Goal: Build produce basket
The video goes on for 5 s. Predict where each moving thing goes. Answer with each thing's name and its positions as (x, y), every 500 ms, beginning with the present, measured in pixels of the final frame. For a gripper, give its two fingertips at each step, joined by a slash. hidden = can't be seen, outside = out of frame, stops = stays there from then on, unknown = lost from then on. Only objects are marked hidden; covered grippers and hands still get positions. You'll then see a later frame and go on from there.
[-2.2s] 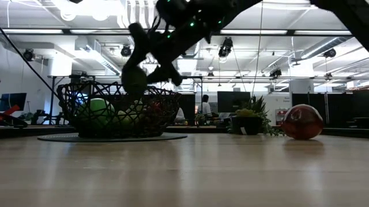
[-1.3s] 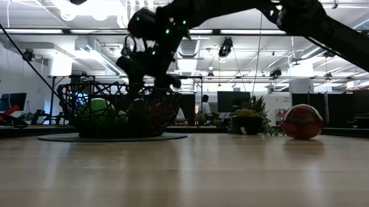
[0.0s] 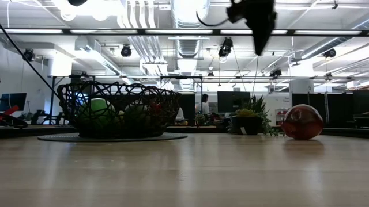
red pomegranate: (302, 122) (302, 122) (300, 122) (295, 122) (273, 113) (218, 77) (196, 89) (175, 101) (166, 106) stops
black wire basket: (119, 109) (119, 109) (119, 109) (119, 109) (119, 109) (119, 109) (123, 109) (126, 109) stops
round grey mat: (112, 137) (112, 137) (112, 137) (112, 137) (112, 137) (113, 137) (116, 137) (119, 137) stops
robot's right gripper: (253, 56)/(255, 57) (292, 68)/(305, 70) (287, 102)/(309, 101) (282, 125)/(301, 119) (266, 110)/(280, 111) (201, 55)/(212, 64) (157, 87)/(167, 86) (161, 105)/(170, 99) (159, 87)/(169, 82) (190, 38)/(197, 46) (335, 60)/(351, 72)

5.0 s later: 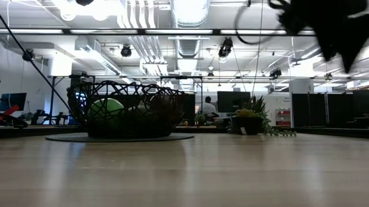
yellow banana: hidden hidden (367, 130) (330, 106) (268, 65) (207, 24) (182, 9) (181, 11) (180, 12) (179, 11) (177, 10)
robot's left gripper: outside outside outside outside outside outside outside (168, 4)/outside (170, 1)/outside outside outside
robot's right gripper: (335, 60)/(351, 72) outside outside (309, 95)/(316, 98) (204, 32)/(208, 40) (196, 18)/(198, 26) (197, 16)/(198, 24) stops

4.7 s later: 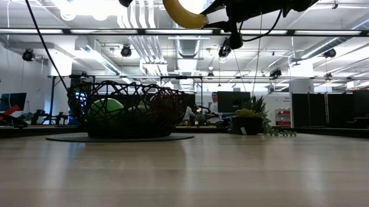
yellow banana: (178, 10) (176, 9) (131, 29) (105, 48) (106, 64) (107, 80) (106, 95) (106, 105) (110, 106) stops
robot's left gripper: outside outside (114, 0)/outside (103, 16)/(104, 14) (120, 39)/(120, 37) (117, 36)/(118, 33) (112, 68)/(113, 65) (106, 79)/(110, 73) (103, 39)/(104, 31) (102, 33)/(104, 23) (103, 48)/(106, 39)
robot's right gripper: (199, 15)/(200, 22) (197, 11)/(199, 22) (201, 6)/(205, 24) (197, 14)/(200, 30) (195, 7)/(199, 25) (195, 7)/(198, 24) (195, 9)/(199, 26) (195, 9)/(199, 26) (195, 16)/(199, 33) outside/(323, 33) outside

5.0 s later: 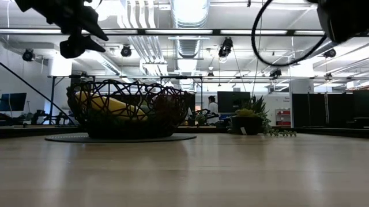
yellow-orange mango: hidden hidden (266, 55) (172, 69) (125, 84) (118, 91) (120, 101) (121, 107) stops
robot's left gripper: (103, 48)/(106, 39) (103, 48)/(106, 39) (108, 44)/(110, 35) (108, 38)/(110, 28) (107, 42)/(110, 33) (108, 44)/(111, 36) (108, 44)/(111, 36) (106, 42)/(109, 33) (102, 37)/(103, 29) (48, 50)/(54, 44) outside
robot's right gripper: outside outside (261, 58)/(260, 68) (135, 48)/(141, 57) (118, 74)/(125, 82) (111, 84)/(119, 93) (112, 76)/(125, 91) (142, 46)/(157, 53) (191, 32)/(198, 37) (227, 51)/(231, 53) (232, 42)/(237, 51)

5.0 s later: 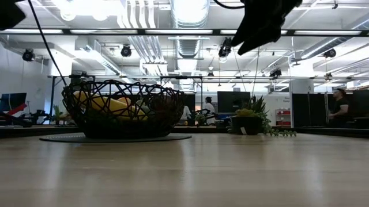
red apple: hidden hidden hidden (0, 74) (80, 49) (113, 69) (101, 86) (96, 98) (95, 103) stops
robot's left gripper: outside outside outside outside (83, 52)/(104, 35) (109, 66)/(126, 67) (93, 82)/(110, 87) (83, 92)/(106, 96) (101, 62)/(121, 59) (96, 29)/(111, 3) outside

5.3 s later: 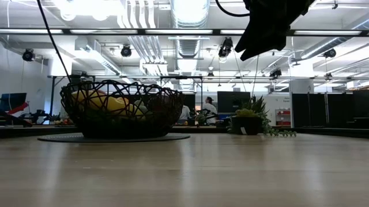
small dark fruit: hidden hidden hidden hidden hidden hidden (136, 91) (136, 95) (136, 100) stops
robot's left gripper: outside outside outside outside outside/(26, 31) (132, 67)/(145, 60) (127, 96)/(141, 93) (125, 91)/(145, 85) (124, 52)/(142, 38) (132, 59)/(152, 45) (134, 58)/(153, 42)
robot's right gripper: (237, 48)/(240, 56) (238, 49)/(241, 57) (238, 50)/(241, 57) (237, 49)/(241, 57) (230, 41)/(235, 51) (227, 36)/(232, 48) (227, 36)/(233, 48) (231, 41)/(237, 52) (272, 30)/(271, 44) (298, 21)/(296, 28) (318, 6)/(318, 6)

